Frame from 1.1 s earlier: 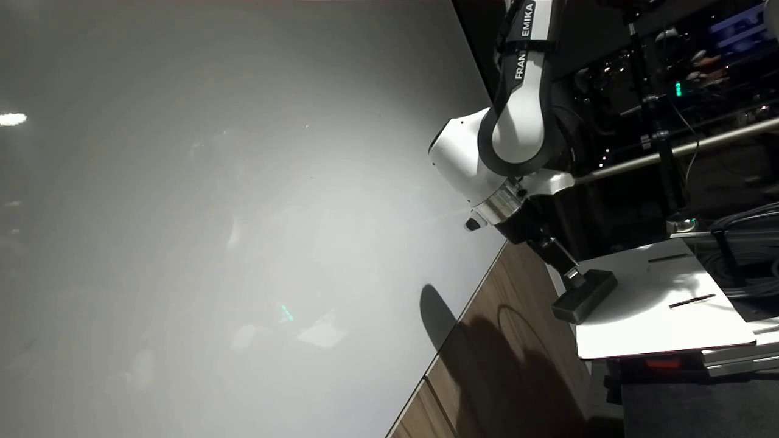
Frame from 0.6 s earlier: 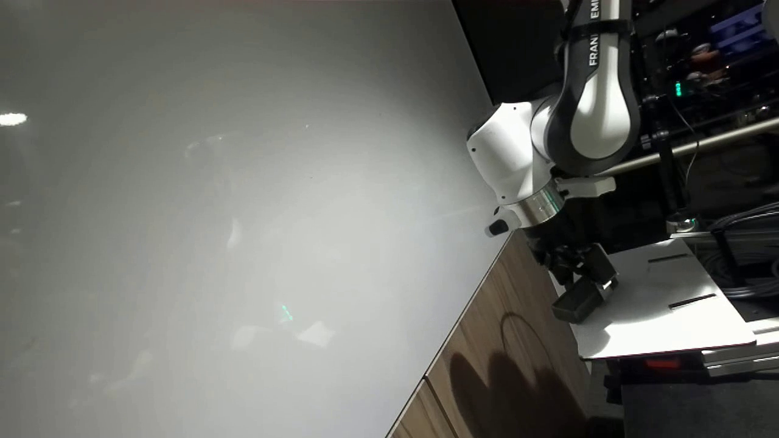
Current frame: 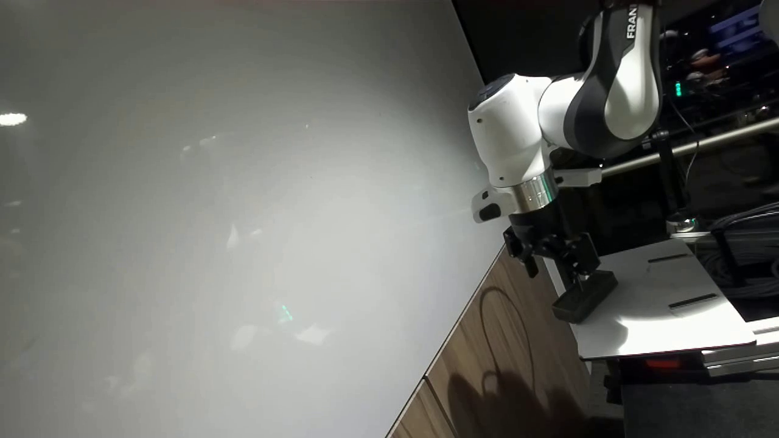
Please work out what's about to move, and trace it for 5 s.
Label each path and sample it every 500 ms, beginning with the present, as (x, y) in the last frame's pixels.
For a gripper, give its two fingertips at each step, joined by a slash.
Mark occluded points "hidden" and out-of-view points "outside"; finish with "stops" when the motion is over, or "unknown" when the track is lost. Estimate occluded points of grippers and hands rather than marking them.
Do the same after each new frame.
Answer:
dark whiteboard eraser: (584, 297) (584, 297) (584, 297) (584, 297) (582, 294) (591, 282) (599, 291) (597, 292) (590, 291) stops
gripper: (536, 275)/(581, 287) (547, 275)/(591, 285) (556, 277)/(599, 287) (563, 285)/(604, 294) (570, 288)/(594, 295) (581, 272)/(602, 284) (595, 283)/(613, 298) (593, 282)/(605, 298) (588, 280)/(594, 298) (583, 282)/(587, 301) (583, 281)/(588, 300)

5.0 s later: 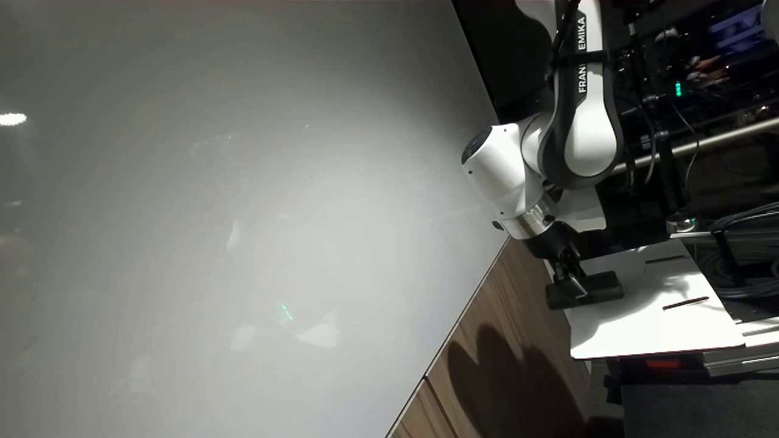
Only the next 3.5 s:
gripper: (583, 281)/(588, 300) (585, 272)/(594, 303) (578, 271)/(587, 304) (549, 236)/(558, 263) (528, 202)/(532, 222) (523, 194)/(526, 214) stops

